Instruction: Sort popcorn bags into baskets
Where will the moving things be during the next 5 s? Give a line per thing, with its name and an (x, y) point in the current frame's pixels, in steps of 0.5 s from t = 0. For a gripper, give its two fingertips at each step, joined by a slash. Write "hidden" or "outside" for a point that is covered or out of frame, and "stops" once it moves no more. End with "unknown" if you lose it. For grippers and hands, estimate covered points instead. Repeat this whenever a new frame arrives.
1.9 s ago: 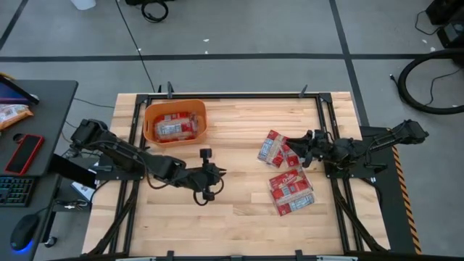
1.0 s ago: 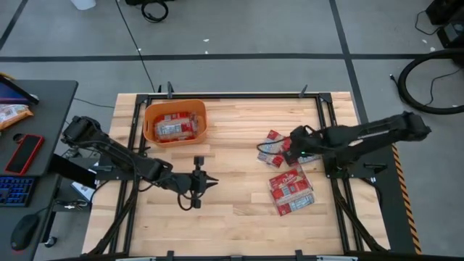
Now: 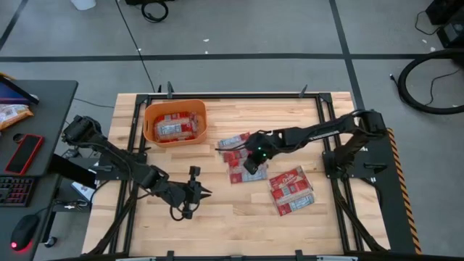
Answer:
red popcorn bag: (247, 170) (246, 172) (246, 172) (238, 169) (230, 167) (224, 165) (222, 165) (221, 167) (222, 176) stops
red popcorn bag with logo: (289, 182) (289, 182) (288, 182) (271, 179) (255, 175) (245, 173) (243, 173) (241, 174) (245, 178) (236, 172) (213, 155)
red popcorn bag: (294, 199) (294, 199) (293, 199) (271, 198) (249, 198) (236, 198) (236, 198) (237, 201) (243, 208) stops
robot's left gripper: (212, 193)/(212, 195) (211, 192)/(211, 194) (211, 192)/(211, 194) (212, 192)/(212, 194) (222, 187)/(222, 191) (227, 167)/(228, 173) (236, 167)/(238, 173) (235, 172)/(236, 178) (239, 178)/(239, 182) (237, 177)/(237, 178) (217, 167)/(217, 167)
robot's right gripper: (245, 164)/(247, 162) (288, 190)/(290, 187) (297, 189)/(299, 186) (259, 183)/(261, 180) (271, 183)/(272, 179) (271, 183)/(272, 180) (258, 177)/(259, 174) (258, 175)/(258, 171) (257, 173)/(258, 169) (257, 172)/(257, 168) (266, 161)/(268, 157)

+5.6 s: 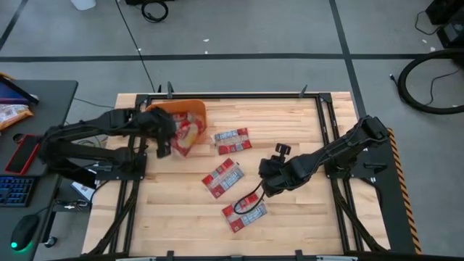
red popcorn bag: (232, 141) (232, 141) (232, 141) (232, 141) (232, 141) (232, 141) (226, 138) (212, 120) (195, 120) (177, 120) (174, 120)
red popcorn bag with logo: (186, 135) (180, 127) (176, 121) stops
robot's left gripper: (177, 136)/(177, 136) (170, 119)/(170, 120) (171, 114)/(172, 121) (204, 147)/(204, 153) (227, 150)/(227, 158) (228, 145)/(228, 153) (224, 148)/(224, 148) (203, 125)/(203, 125) (174, 115)/(174, 116) (187, 135)/(188, 140) (209, 174)/(209, 179)
robot's right gripper: (267, 165)/(268, 162) (264, 167)/(266, 163) (263, 167)/(264, 163) (264, 168)/(265, 164) (263, 169)/(264, 166) (262, 169)/(263, 165) (261, 169)/(262, 165) (259, 170)/(260, 166) (258, 170)/(259, 166) stops

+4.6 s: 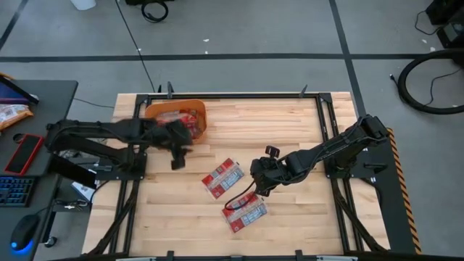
red popcorn bag: (223, 178) (223, 178) (223, 178) (223, 178) (223, 178) (223, 175) (222, 171) (212, 170) (210, 166) stops
robot's left gripper: (193, 144)/(194, 150) (209, 176)/(208, 182) (205, 174)/(200, 179) (207, 167)/(204, 172) (229, 186)/(229, 193) (226, 182)/(225, 191) (221, 184)/(221, 185) (205, 175)/(205, 176) (225, 182)/(224, 188) (224, 175)/(223, 180) (219, 175)/(219, 175)

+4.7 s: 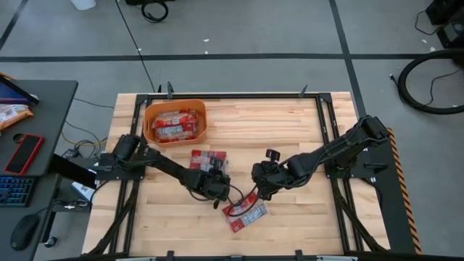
red popcorn bag: (208, 162) (208, 166) (207, 170) (209, 171) (211, 171) (214, 170) stops
robot's left gripper: (221, 173)/(221, 174) (219, 176)/(219, 176) (220, 176)/(220, 176) (222, 175)/(222, 175) (206, 171)/(206, 174) (200, 165)/(200, 167) (211, 170)/(211, 173) (211, 170)/(210, 173) (215, 172)/(215, 174) (213, 172)/(212, 174) (213, 181)/(212, 186)
robot's right gripper: (256, 176)/(257, 172) (256, 178)/(257, 174) (241, 180)/(242, 175) (231, 183)/(233, 171) (229, 184)/(229, 172) (232, 175)/(231, 166) (233, 176)/(230, 168) (240, 171)/(236, 165) (233, 179)/(229, 174) (229, 181)/(228, 181) (226, 177)/(226, 177)

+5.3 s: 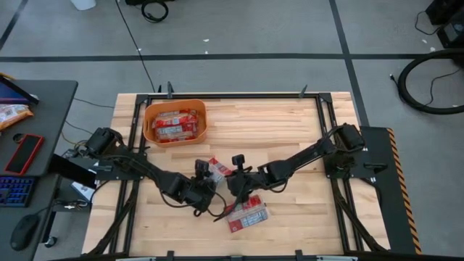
red popcorn bag: (215, 173) (214, 176) (206, 166) (188, 137) (176, 120) (174, 118) stops
red popcorn bag: (246, 214) (246, 214) (246, 214) (246, 214) (246, 214) (246, 214) (246, 214) (240, 197) (232, 170) stops
robot's left gripper: (213, 173)/(212, 183) (213, 173)/(213, 178) (206, 170)/(205, 172) (180, 136)/(181, 137) (164, 115)/(165, 116) (169, 110)/(172, 117) (200, 152)/(201, 159) (208, 177)/(207, 185) (212, 182)/(211, 190) (216, 168)/(216, 175) (221, 163)/(221, 170)
robot's right gripper: (225, 178)/(225, 178) (224, 182)/(224, 180) (230, 175)/(230, 168) (240, 174)/(241, 166) (240, 177)/(241, 169) (241, 179)/(242, 172) (249, 215)/(247, 208) (246, 216)/(245, 209) (232, 183)/(232, 177) (251, 176)/(250, 170) (257, 173)/(255, 165)

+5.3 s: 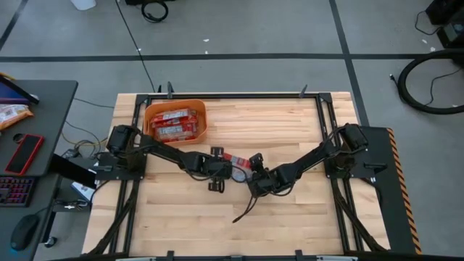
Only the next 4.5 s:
red popcorn bag: (233, 167) (233, 169) (233, 170) (229, 178) (223, 182) (207, 159) (191, 135) (183, 125) (179, 120) (178, 118)
robot's left gripper: (226, 167)/(225, 174) (225, 168)/(224, 176) (225, 176)/(223, 184) (224, 175)/(221, 186) (221, 174)/(220, 180) (214, 170)/(214, 171) (185, 125)/(185, 126) (173, 110)/(173, 111) (167, 108)/(169, 114) (177, 118)/(181, 126)
robot's right gripper: (252, 174)/(249, 166) (249, 176)/(248, 173) (247, 176)/(247, 176) (238, 183)/(238, 183) (232, 190)/(232, 189) (237, 189)/(238, 181) (244, 181)/(245, 172) (247, 183)/(249, 174) (248, 184)/(250, 176) (252, 181)/(253, 173)

